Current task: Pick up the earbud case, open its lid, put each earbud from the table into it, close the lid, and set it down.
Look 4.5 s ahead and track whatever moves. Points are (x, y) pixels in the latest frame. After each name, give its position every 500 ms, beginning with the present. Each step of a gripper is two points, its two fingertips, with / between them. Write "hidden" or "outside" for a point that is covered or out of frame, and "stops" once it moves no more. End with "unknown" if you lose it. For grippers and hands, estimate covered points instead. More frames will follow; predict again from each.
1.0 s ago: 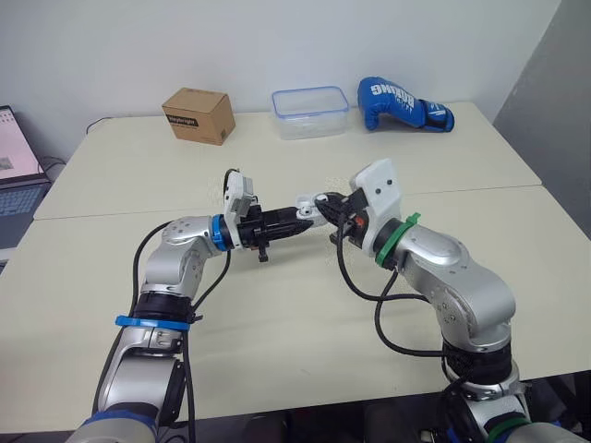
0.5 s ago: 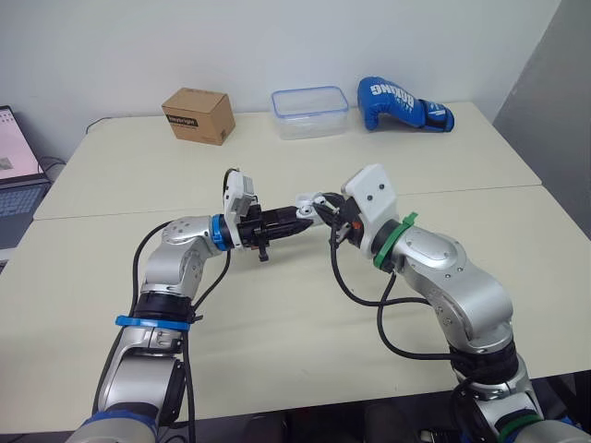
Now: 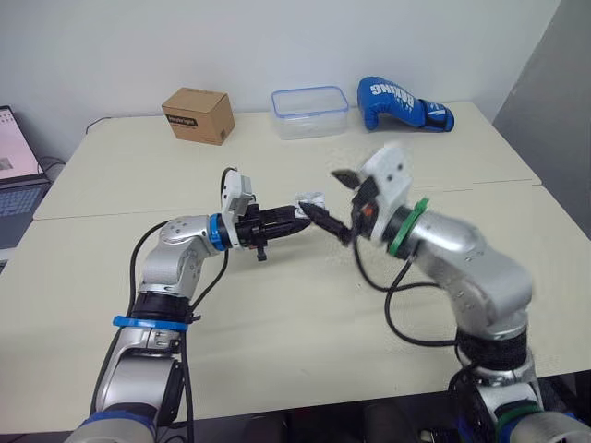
white earbud case: (310, 209) (315, 215) (318, 219) (316, 224) (313, 230) (309, 240) (305, 250) (300, 255) (295, 254) (295, 254)
white earbud: (302, 210) (307, 215) (311, 218) hidden hidden hidden hidden hidden hidden hidden
left gripper: (312, 221)/(307, 209) (315, 227)/(311, 215) (317, 232)/(313, 219) (315, 235)/(312, 222) (314, 238)/(310, 227) (310, 245)/(307, 239) (307, 252)/(304, 251) (301, 255)/(298, 258) (275, 261)/(271, 264) (245, 270)/(240, 273)
right gripper: (299, 203)/(331, 173) (329, 185)/(331, 181) (317, 202)/(319, 198) (310, 206)/(311, 202) (322, 214)/(324, 210) (341, 225)/(343, 222) (360, 237)/(362, 234) (369, 245)/(372, 242) (365, 244)/(368, 241) (362, 240)/(365, 237)

